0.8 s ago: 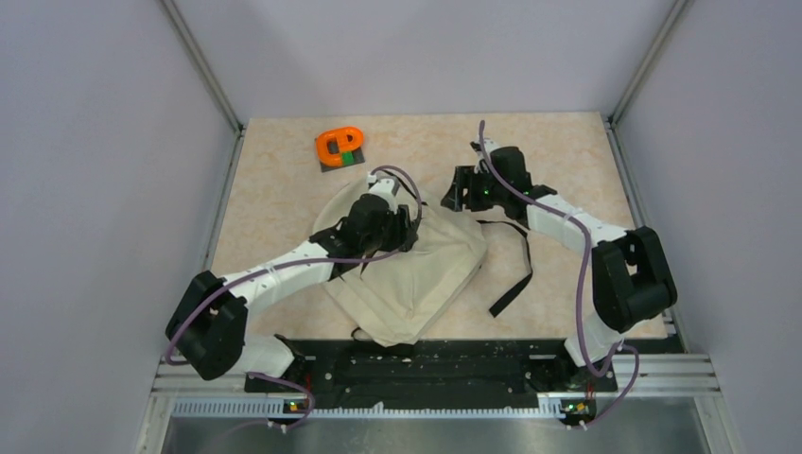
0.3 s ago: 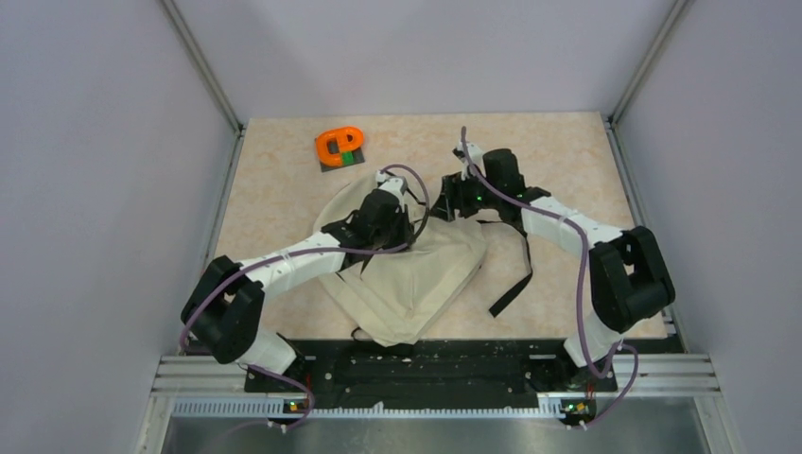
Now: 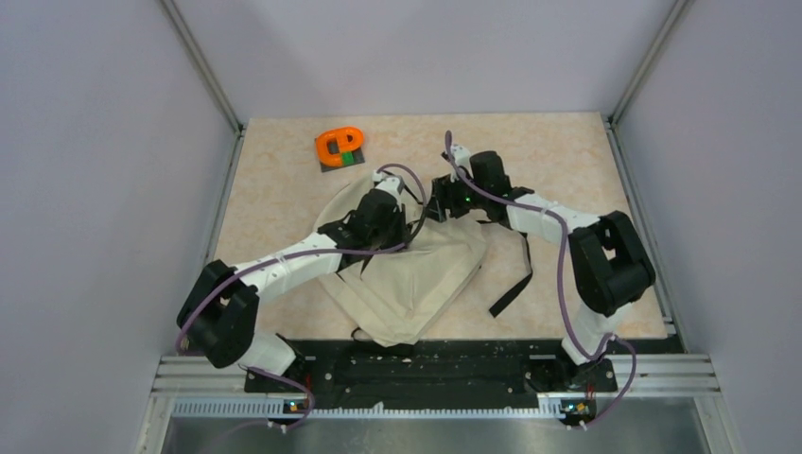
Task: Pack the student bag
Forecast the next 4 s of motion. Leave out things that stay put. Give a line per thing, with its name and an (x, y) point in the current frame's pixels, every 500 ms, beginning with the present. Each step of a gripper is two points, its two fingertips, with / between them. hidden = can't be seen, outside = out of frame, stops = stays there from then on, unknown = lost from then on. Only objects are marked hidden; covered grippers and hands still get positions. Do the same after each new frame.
robot's left gripper: (410, 237)/(410, 237) (405, 237)/(405, 237) (403, 235)/(403, 235) (397, 240)/(397, 240) (382, 258)/(382, 258) (375, 273)/(375, 273) (359, 275)/(377, 273) (333, 237)/(363, 232) (269, 206)/(304, 193)
robot's right gripper: (423, 214)/(439, 206) (422, 217)/(437, 207) (429, 217)/(430, 217) (436, 213)/(437, 213) (446, 206)/(447, 206) (448, 205)/(448, 205) (446, 205)/(450, 203) (472, 187)/(499, 182) (538, 184)/(576, 191)

